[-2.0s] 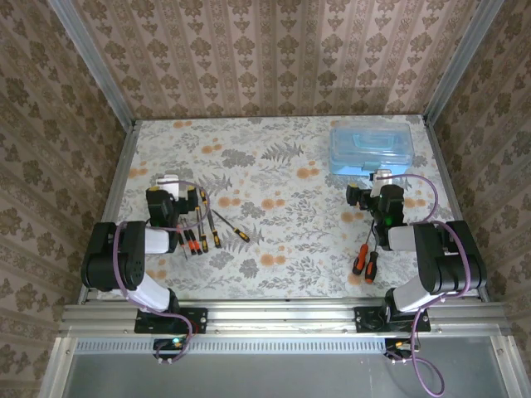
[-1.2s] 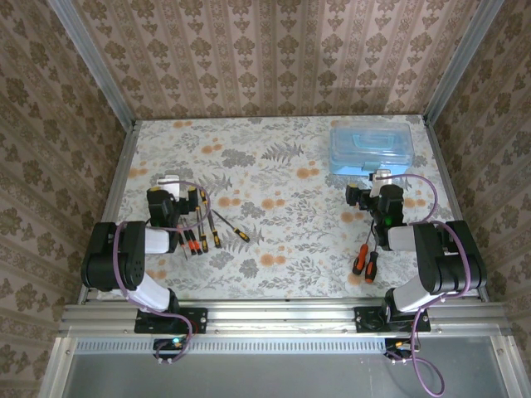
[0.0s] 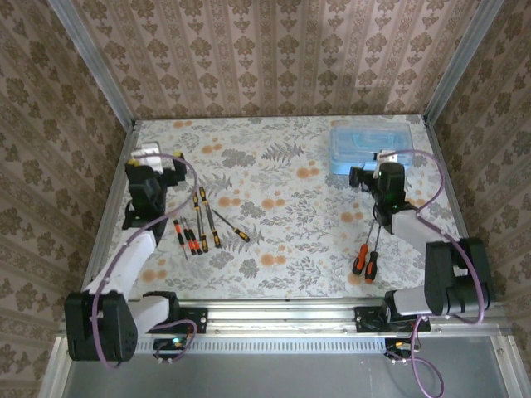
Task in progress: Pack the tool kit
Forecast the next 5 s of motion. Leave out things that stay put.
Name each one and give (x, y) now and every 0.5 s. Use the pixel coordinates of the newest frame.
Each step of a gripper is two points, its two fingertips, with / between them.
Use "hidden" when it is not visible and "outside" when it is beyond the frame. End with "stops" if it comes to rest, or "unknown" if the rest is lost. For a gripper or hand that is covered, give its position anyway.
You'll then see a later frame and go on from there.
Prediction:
blue toolbox with clear lid: (371, 148) (371, 148) (371, 148) (371, 148) (363, 151) (350, 167) (349, 169) (343, 173) (320, 188) (296, 203) (295, 203)
robot's left gripper: (141, 159)/(174, 155) (130, 144)/(153, 125) (193, 155)/(211, 140) (195, 157)/(213, 142) (196, 157)/(213, 142) (199, 157)/(216, 142) (208, 161)/(227, 147) (210, 160)/(229, 148) (213, 161)/(232, 149) (232, 171)/(256, 170) (270, 173)/(298, 180)
robot's right gripper: (357, 168)/(387, 170) (381, 151)/(405, 170) (378, 136)/(393, 156) (370, 145)/(382, 164) (361, 149)/(373, 165) (352, 167)/(366, 180) (355, 169)/(376, 183) (353, 166)/(368, 177) (316, 183)/(333, 186) (305, 192)/(323, 193) (333, 188)/(351, 198)

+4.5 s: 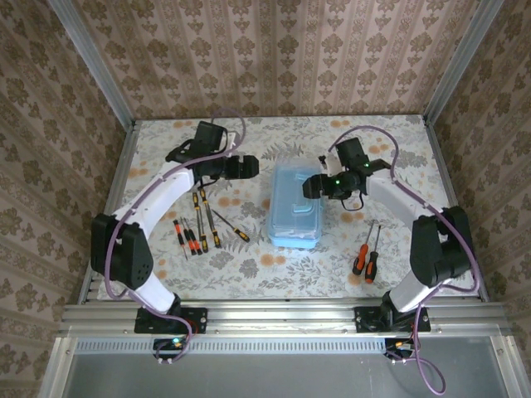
blue toolbox with clear lid: (296, 203) (295, 203) (294, 204) (294, 205) (293, 206) (291, 204) (289, 204) (288, 203) stops
robot's left gripper: (231, 171)/(256, 170) (269, 173)/(297, 180) (270, 189)/(296, 198) (272, 191)/(297, 199) (272, 191)/(293, 194) (270, 190)/(289, 193) (268, 190)/(287, 192) (268, 190)/(286, 192) (265, 189)/(283, 190) stops
robot's right gripper: (305, 192)/(323, 193) (333, 188)/(351, 197) (331, 189)/(349, 199) (329, 190)/(346, 200) (327, 191)/(341, 201) (313, 199)/(324, 212) (311, 193)/(319, 207) (308, 196)/(314, 210) (308, 191)/(311, 206) (312, 191)/(314, 206) (322, 186)/(324, 199)

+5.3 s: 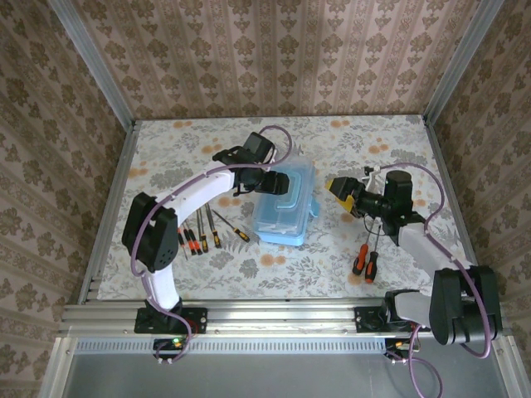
blue toolbox with clear lid: (285, 200) (287, 202) (295, 200) (300, 199) (302, 199) (304, 200) (308, 201) stops
robot's left gripper: (263, 187)/(282, 189) (267, 187)/(287, 190) (276, 184)/(296, 188) (280, 184)/(305, 190) (282, 184)/(304, 191) (284, 185)/(304, 190) (288, 187)/(307, 189) stops
robot's right gripper: (327, 185)/(336, 197) (327, 194)/(340, 206) (328, 195)/(341, 208) (332, 196)/(347, 209) (333, 197)/(348, 209) (333, 197)/(348, 210) (328, 192)/(341, 205) (320, 190)/(331, 202) (320, 190)/(332, 202) (323, 191)/(337, 202) (322, 186)/(335, 197)

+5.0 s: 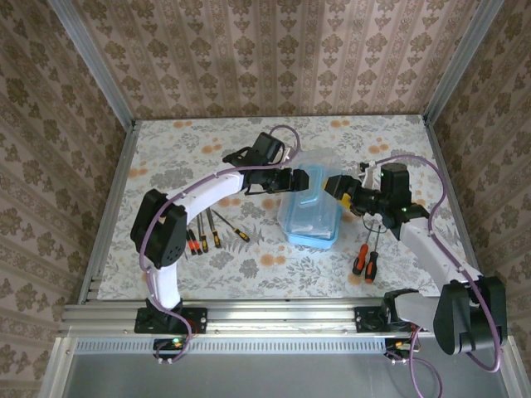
blue toolbox with clear lid: (311, 199) (311, 198) (309, 198) (309, 197) (308, 195) (307, 191) (306, 188) (304, 185) (302, 181) stops
robot's left gripper: (289, 188)/(306, 186) (288, 187)/(306, 185) (264, 172)/(291, 181) (276, 210)/(300, 235) (281, 205)/(307, 226) (281, 205)/(302, 219) (280, 198)/(303, 214) (272, 194)/(299, 212) (270, 191)/(296, 205) (264, 185)/(293, 199) (267, 181)/(293, 196)
robot's right gripper: (322, 186)/(335, 197) (319, 184)/(328, 195) (312, 184)/(321, 194) (308, 180)/(318, 189) (306, 181)/(316, 190) (305, 181)/(315, 191) (304, 181)/(313, 190) (298, 178)/(307, 187) stops

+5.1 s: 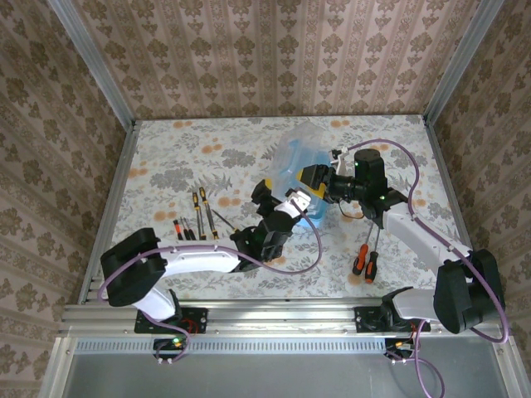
blue toolbox with clear lid: (301, 177) (301, 177) (302, 177) (306, 183) (308, 185) (308, 186) (307, 187) (309, 183) (314, 179) stops
robot's left gripper: (270, 181)/(294, 196) (277, 182)/(294, 194) (277, 183)/(290, 192) (226, 158)/(254, 169) (259, 146)/(288, 158) (282, 163)/(308, 176) (287, 171)/(306, 180) (286, 171)/(304, 175) (289, 171)/(306, 170) (288, 172)/(307, 170) (263, 169)/(286, 166)
robot's right gripper: (296, 177)/(306, 186) (296, 177)/(306, 186) (296, 174)/(305, 183) (293, 170)/(303, 180) (326, 169)/(339, 182) (330, 176)/(345, 190) (331, 179)/(344, 192) (329, 176)/(342, 189) (325, 172)/(335, 186) (318, 166)/(326, 179) (312, 163)/(320, 175)

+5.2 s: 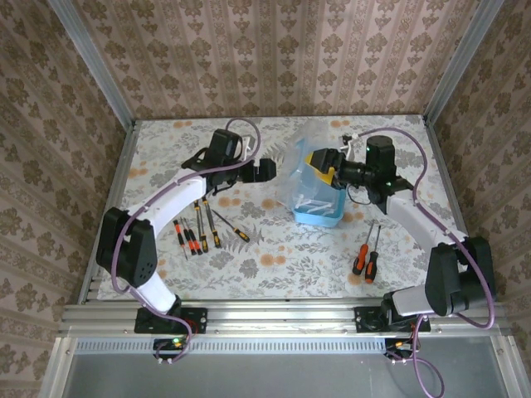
blue toolbox with clear lid: (313, 175) (314, 173) (306, 175) (307, 177) (310, 180) (312, 182) (306, 182) (298, 182) stops
robot's left gripper: (249, 173)/(273, 171) (236, 185)/(262, 183) (234, 191)/(259, 188) (231, 193)/(254, 188) (230, 198)/(253, 192) (224, 189)/(248, 183) (201, 162)/(226, 152) (202, 164)/(225, 153) (223, 165)/(246, 158) stops
robot's right gripper: (305, 160)/(314, 172) (279, 159)/(290, 168) (261, 166)/(277, 171) (334, 148)/(353, 157) (344, 182)/(361, 193) (349, 176)/(367, 185) (334, 194)/(352, 203) (345, 199)/(364, 206) (368, 237)/(380, 243) (370, 254)/(383, 262) (370, 254)/(379, 261)

